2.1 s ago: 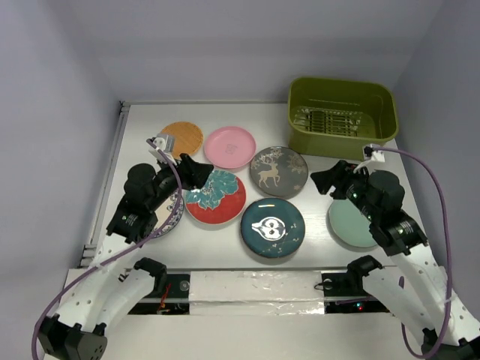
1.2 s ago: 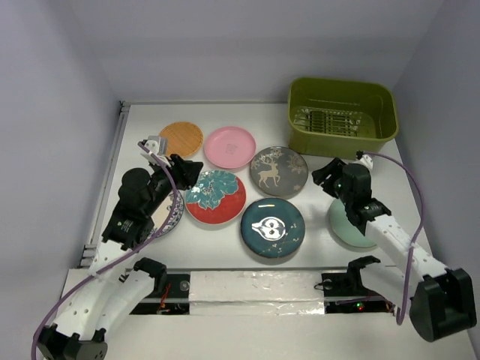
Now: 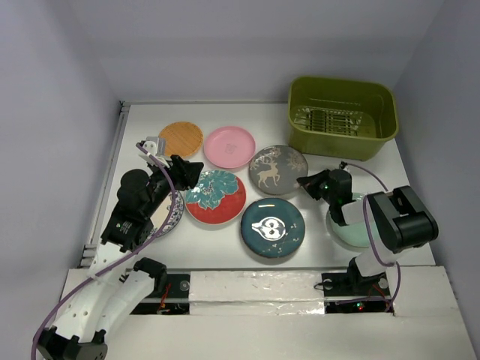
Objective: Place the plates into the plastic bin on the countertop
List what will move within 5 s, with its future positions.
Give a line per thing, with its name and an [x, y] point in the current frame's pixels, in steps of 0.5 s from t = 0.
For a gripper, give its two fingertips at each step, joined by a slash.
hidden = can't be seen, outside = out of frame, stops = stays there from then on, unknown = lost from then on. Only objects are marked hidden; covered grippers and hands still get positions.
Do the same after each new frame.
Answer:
grey reindeer plate: [278, 170] [293, 167] [308, 103] [338, 104] [331, 124] stops
red plate with teal flower: [215, 196] [215, 196] [215, 196] [215, 196] [215, 196] [215, 196] [215, 196] [214, 197] [223, 185] [295, 112] [337, 114]
robot's right gripper: [300, 179]/[300, 179] [316, 175]/[316, 175] [336, 110]/[336, 110] [359, 108]/[359, 108] [351, 122]/[355, 125] [359, 108]/[364, 112] [249, 168]/[257, 168] [236, 189]/[244, 189] [238, 185]/[238, 185] [331, 101]/[331, 101] [355, 120]/[355, 120]

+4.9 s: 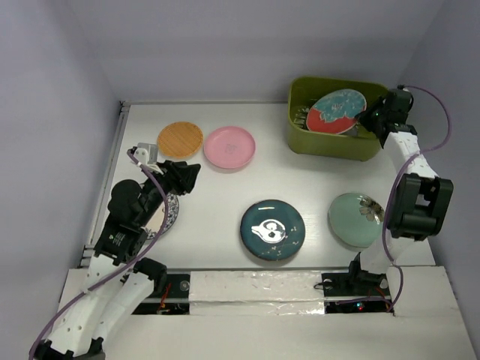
red plate with teal flower: [337, 112] [338, 124] [339, 130] stops
dark teal plate: [272, 229] [272, 229] [272, 229] [272, 229] [272, 229] [273, 224] [253, 210] [259, 203] [293, 158] [326, 113] [329, 121]
robot's left gripper: [187, 162]/[199, 164] [207, 177]/[219, 178] [223, 195]/[237, 197] [224, 213]/[241, 215] [238, 226]/[250, 227] [247, 213]/[250, 214] [228, 198]/[231, 198] [232, 190]/[234, 190] [201, 158]/[218, 161] [183, 178]/[202, 181] [182, 179]/[200, 183]
robot's right gripper: [357, 115]/[357, 115] [353, 116]/[361, 125] [362, 101]/[376, 119] [361, 119]/[361, 119] [313, 152]/[316, 153] [302, 187]/[312, 187] [280, 201]/[292, 200] [275, 200]/[279, 200] [284, 160]/[285, 160] [352, 98]/[352, 98] [348, 126]/[349, 127]

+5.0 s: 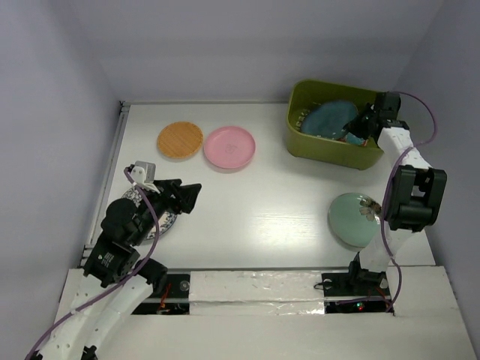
dark teal plate: [329, 121] [336, 127] [341, 128] [341, 128] [341, 128] [341, 128] [341, 128] [341, 128] [341, 128] [341, 128] hidden
white plate with blue floral rim: [147, 211] [147, 211] [147, 211] [147, 211] [144, 210] [176, 195] [297, 111] [336, 105] [333, 120] [335, 123] [340, 127]
robot's left gripper: [182, 179]/[200, 183] [182, 180]/[200, 184] [183, 180]/[187, 180] [177, 178]/[179, 178] [175, 178]/[180, 178] [170, 179]/[174, 179] [168, 179]/[173, 180] [168, 181]/[173, 181] [168, 182]/[173, 182] [168, 182]/[174, 182] [179, 181]/[185, 181]
robot's right gripper: [348, 127]/[348, 127] [355, 121]/[368, 131] [306, 109]/[306, 109] [187, 204]/[200, 204] [168, 211]/[170, 212] [200, 197]/[200, 197] [333, 97]/[334, 98] [360, 117]/[360, 117] [353, 127]/[353, 127] [354, 132]/[356, 133] [356, 126]/[372, 140]

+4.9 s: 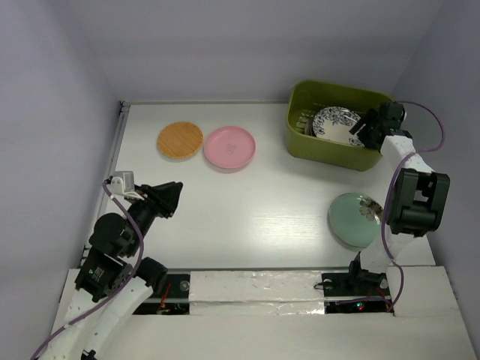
pink plate: [229, 147] [229, 147] [229, 147] [236, 146] [240, 156] [245, 168] [292, 119] [334, 103] [344, 120] [346, 126] [345, 126]
robot's left gripper: [175, 181]/[181, 182] [197, 181]/[207, 179] [204, 169]/[217, 163] [215, 161]/[220, 158] [212, 165]/[213, 164] [215, 171]/[217, 170] [217, 171]/[225, 169] [251, 198]/[260, 199] [291, 200]/[306, 205] [311, 205]/[328, 213] [320, 210]/[335, 218]
robot's right gripper: [354, 132]/[367, 144] [379, 113]/[379, 113] [304, 162]/[304, 162] [295, 174]/[295, 174] [285, 174]/[297, 176] [264, 174]/[278, 175] [283, 154]/[284, 154] [362, 103]/[363, 104] [361, 126]/[364, 129] [359, 121]/[375, 138] [371, 126]/[374, 129]

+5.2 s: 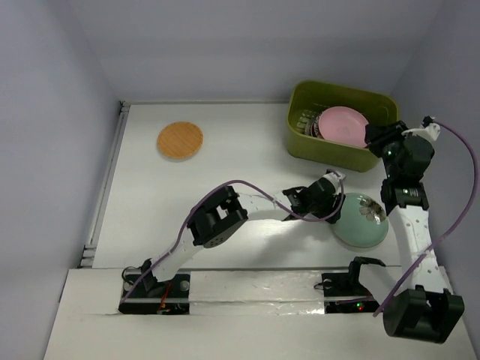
light green flower plate: [359, 220] [356, 223] [310, 216] [279, 199] [278, 176] [308, 105] [334, 117] [341, 123] [348, 129] stops
robot's left gripper: [327, 210]/[339, 217] [331, 212]/[334, 212] [272, 194]/[274, 194] [252, 186]/[254, 185] [246, 177]/[249, 176] [224, 160]/[234, 159] [222, 171]/[232, 170] [221, 174]/[232, 172] [221, 163]/[231, 159] [187, 151]/[189, 149] [171, 159]/[175, 150]
robot's right gripper: [368, 124]/[372, 128] [347, 145]/[356, 153] [327, 165]/[342, 174] [296, 191]/[310, 199] [293, 184]/[293, 184] [342, 93]/[342, 93] [356, 119]/[356, 119] [358, 121]/[364, 129] [375, 111]/[389, 126] [344, 124]/[344, 124] [281, 150]/[281, 150]

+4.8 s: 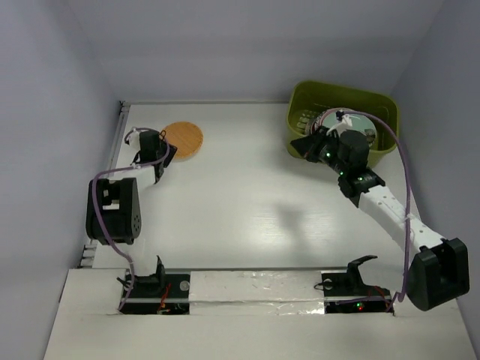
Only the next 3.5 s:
orange woven plate: [180, 140] [184, 142] [206, 138] [233, 150] [250, 143] [323, 112] [344, 116] [344, 124]
robot's left gripper: [171, 154]/[175, 147] [174, 152]/[175, 149] [189, 148]/[190, 146] [212, 160]/[213, 159] [214, 165]/[219, 161] [198, 171]/[213, 171] [198, 176]/[215, 177] [193, 177]/[212, 177]
robot's right gripper: [293, 140]/[294, 140] [277, 151]/[278, 151] [258, 157]/[271, 160] [255, 152]/[269, 155] [262, 147]/[262, 147] [357, 101]/[357, 101] [362, 123]/[362, 123] [369, 120]/[383, 137]

